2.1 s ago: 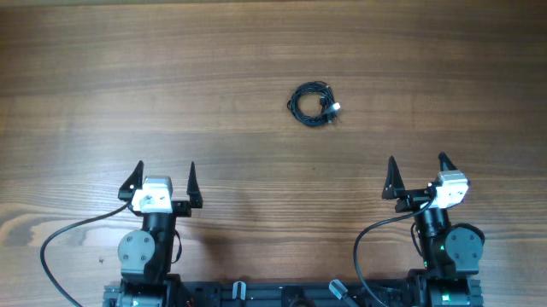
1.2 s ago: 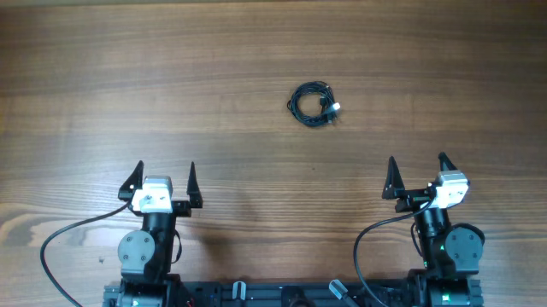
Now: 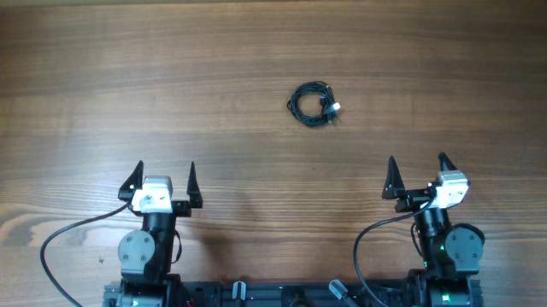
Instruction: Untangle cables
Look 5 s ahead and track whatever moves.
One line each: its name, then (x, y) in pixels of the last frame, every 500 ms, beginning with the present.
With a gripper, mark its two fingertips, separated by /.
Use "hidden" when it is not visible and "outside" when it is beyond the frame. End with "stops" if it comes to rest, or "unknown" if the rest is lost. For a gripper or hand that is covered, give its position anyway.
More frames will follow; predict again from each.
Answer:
robot's left gripper: (143, 162)/(191, 163) (143, 162)/(191, 163) (143, 162)/(191, 163) (143, 162)/(191, 163) (143, 162)/(191, 163) (143, 162)/(191, 163) (143, 162)/(191, 163) (143, 162)/(191, 163) (143, 161)/(191, 163) (142, 163)/(190, 164) (129, 165)/(180, 164)

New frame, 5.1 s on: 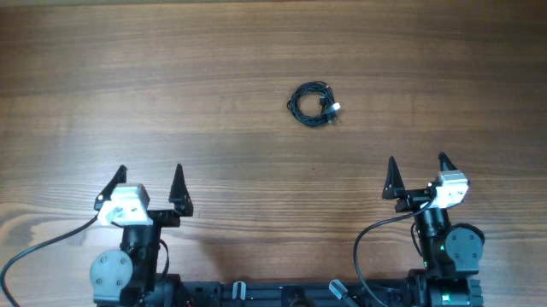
robot's left gripper: (126, 165)/(178, 164) (95, 181)/(156, 181) (60, 172)/(131, 167) (91, 90)/(158, 95) (88, 39)/(153, 41) (129, 30)/(183, 40) (136, 34)/(189, 43) (147, 34)/(200, 43) (150, 33)/(203, 42) (154, 44)/(205, 52) (177, 45)/(227, 57)
robot's right gripper: (392, 158)/(439, 154) (392, 158)/(439, 154) (392, 158)/(439, 154) (392, 158)/(439, 154) (392, 158)/(439, 154) (392, 158)/(439, 154) (400, 157)/(451, 153) (400, 157)/(451, 153) (394, 158)/(444, 153) (415, 152)/(471, 148) (455, 176)/(527, 172)

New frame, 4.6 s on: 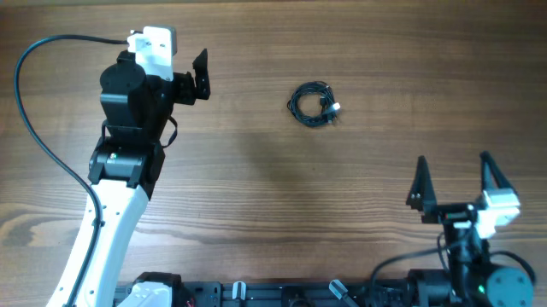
robot's left gripper: (154, 44)/(205, 52) (178, 45)/(227, 57) (185, 45)/(234, 59) (199, 47)/(247, 63) (199, 48)/(248, 63) (199, 47)/(248, 63) (199, 47)/(248, 63) (214, 56)/(259, 72) (206, 54)/(252, 70) (180, 48)/(230, 60) (188, 49)/(235, 61)
robot's right gripper: (421, 156)/(481, 151) (458, 174)/(530, 170) (464, 129)/(542, 118) (411, 92)/(470, 73) (383, 79)/(428, 68) (414, 56)/(469, 56) outside outside outside (433, 22)/(500, 24) (422, 39)/(485, 41)

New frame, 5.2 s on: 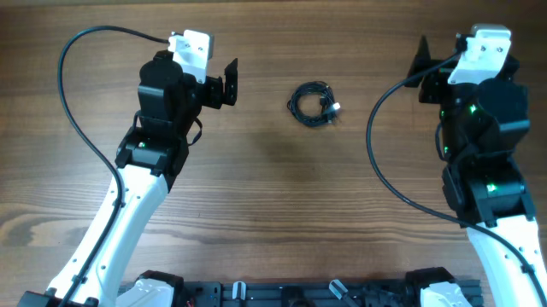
robot's left gripper: (188, 48)/(236, 61) (181, 80)/(227, 91) (139, 104)/(192, 109) (163, 91)/(212, 99) (190, 86)/(232, 90) (213, 88)/(251, 94) (242, 75)/(278, 83) (254, 85)/(289, 93) (273, 98)/(304, 107) (276, 95)/(304, 103) (292, 104)/(318, 113)
robot's right gripper: (423, 39)/(486, 41) (425, 49)/(487, 52) (423, 51)/(484, 53) (412, 60)/(469, 64) (401, 64)/(455, 66) (380, 72)/(427, 74) (367, 72)/(413, 70) (360, 81)/(402, 84) (368, 86)/(408, 97) (368, 92)/(408, 103) (368, 92)/(408, 103)

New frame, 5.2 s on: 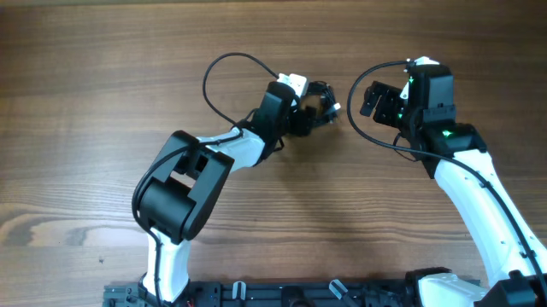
tangled black cable bundle: (314, 104) (320, 106) (322, 107) (322, 107) (320, 106) (317, 101) (315, 78) (316, 76) (318, 77) stops
robot's left gripper: (294, 103)/(316, 111) (306, 101)/(306, 101) (294, 93)/(314, 101) (299, 99)/(315, 106) (308, 101)/(308, 101) (306, 88)/(306, 88) (300, 58)/(300, 58) (306, 58)/(306, 58) (311, 57)/(311, 57) (309, 52)/(309, 52) (275, 49)/(275, 49)
robot's right gripper: (368, 92)/(408, 103) (368, 93)/(408, 105) (368, 94)/(408, 106) (369, 93)/(408, 105) (369, 93)/(408, 105) (369, 96)/(409, 108) (361, 98)/(402, 103) (336, 86)/(371, 83) (314, 85)/(345, 79) (331, 82)/(332, 82) (341, 83)/(341, 83)

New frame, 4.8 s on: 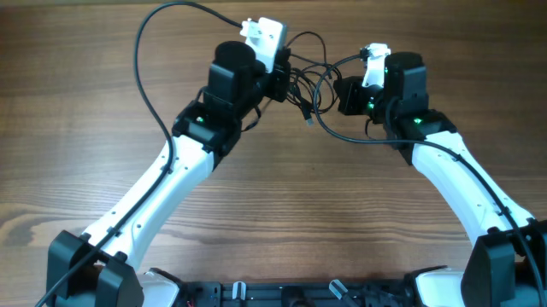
tangled black cable bundle: (311, 82) (334, 79) (340, 83) (352, 102) (363, 106) (331, 108) (308, 112) (310, 111) (309, 112) (301, 109) (276, 101)
robot's left gripper: (285, 49)/(285, 49) (197, 25)/(197, 25) (159, 28)/(159, 28) (144, 34)/(147, 34) (194, 35)/(228, 45) (249, 53)/(276, 66) (270, 59)/(294, 74) (299, 71)/(312, 81) (302, 69)/(302, 69) (291, 66)/(291, 66) (261, 42)/(261, 42)
robot's right gripper: (339, 84)/(340, 84) (400, 86)/(401, 87) (408, 93)/(408, 94) (411, 97)/(412, 97) (408, 91)/(408, 91) (372, 88)/(373, 88) (346, 89)/(346, 89) (343, 89)/(344, 89) (344, 88)/(344, 88) (345, 92)/(347, 92) (345, 96)/(373, 100)

